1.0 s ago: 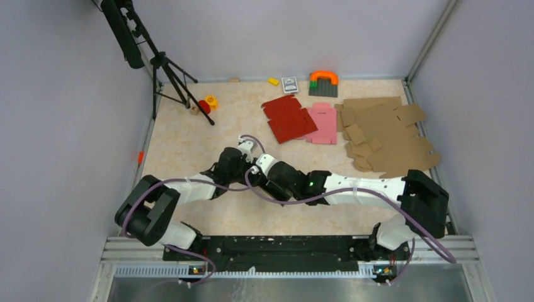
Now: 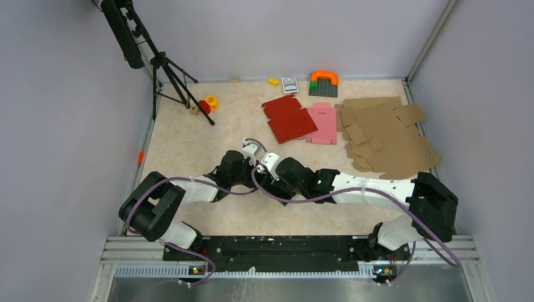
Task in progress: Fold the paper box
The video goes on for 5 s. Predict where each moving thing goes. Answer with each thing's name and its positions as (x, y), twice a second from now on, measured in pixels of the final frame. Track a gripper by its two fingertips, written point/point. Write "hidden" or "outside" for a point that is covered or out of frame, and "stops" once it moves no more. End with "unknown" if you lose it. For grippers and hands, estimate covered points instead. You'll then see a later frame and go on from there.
robot's left gripper: (263, 177)/(264, 177) (263, 177)/(264, 177) (262, 176)/(263, 176) (262, 176)/(263, 176) (259, 171)/(265, 174) (259, 168)/(266, 173) (265, 172)/(266, 173) (266, 173)/(266, 173) (266, 172)/(266, 172) (255, 177)/(262, 179) (244, 180)/(254, 181)

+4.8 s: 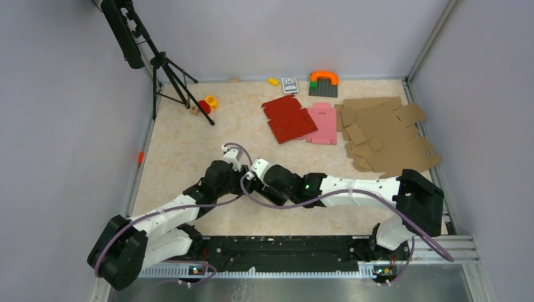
robot's left gripper: (250, 182)/(258, 183) (232, 175)/(250, 173) (246, 179)/(260, 166) (258, 172)/(261, 169) (260, 170)/(260, 170) (258, 169)/(258, 169) (257, 170)/(257, 170) (257, 171)/(257, 171) (257, 171)/(257, 171) (256, 173)/(256, 173) (259, 175)/(259, 175)
robot's right gripper: (279, 185)/(279, 184) (279, 185)/(279, 184) (279, 185)/(279, 184) (279, 185)/(279, 184) (278, 196)/(288, 180) (289, 198)/(302, 183) (298, 190)/(298, 190) (284, 194)/(284, 194) (287, 192)/(300, 184) (277, 209)/(292, 196) (281, 192)/(289, 188)

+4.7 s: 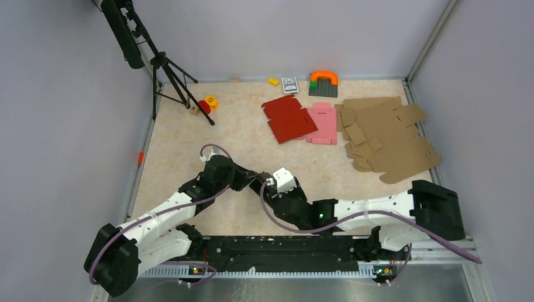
black paper box: (270, 191) (273, 190) (277, 189) (279, 190) (280, 191) stops
robot's left gripper: (256, 173)/(256, 173) (262, 177)/(262, 177) (267, 175)/(267, 175) stops
robot's right gripper: (277, 195)/(288, 188) (286, 190)/(293, 187) (294, 185)/(299, 183) (296, 189)/(312, 183) (303, 193)/(318, 183) (299, 188)/(307, 183) (296, 182)/(301, 180) stops

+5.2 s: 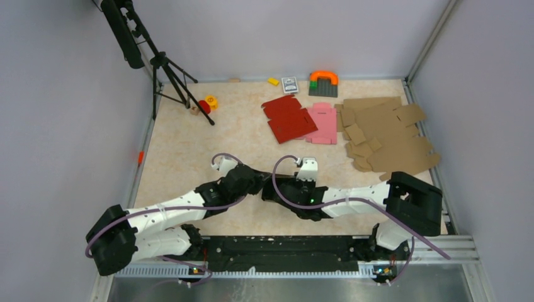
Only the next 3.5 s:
robot's right gripper: (299, 183)/(302, 183) (300, 183)/(301, 183) (300, 182)/(301, 182) (300, 182)/(300, 182) (299, 181)/(300, 181) (298, 182)/(301, 182) (295, 190)/(305, 189) (294, 196)/(310, 193)

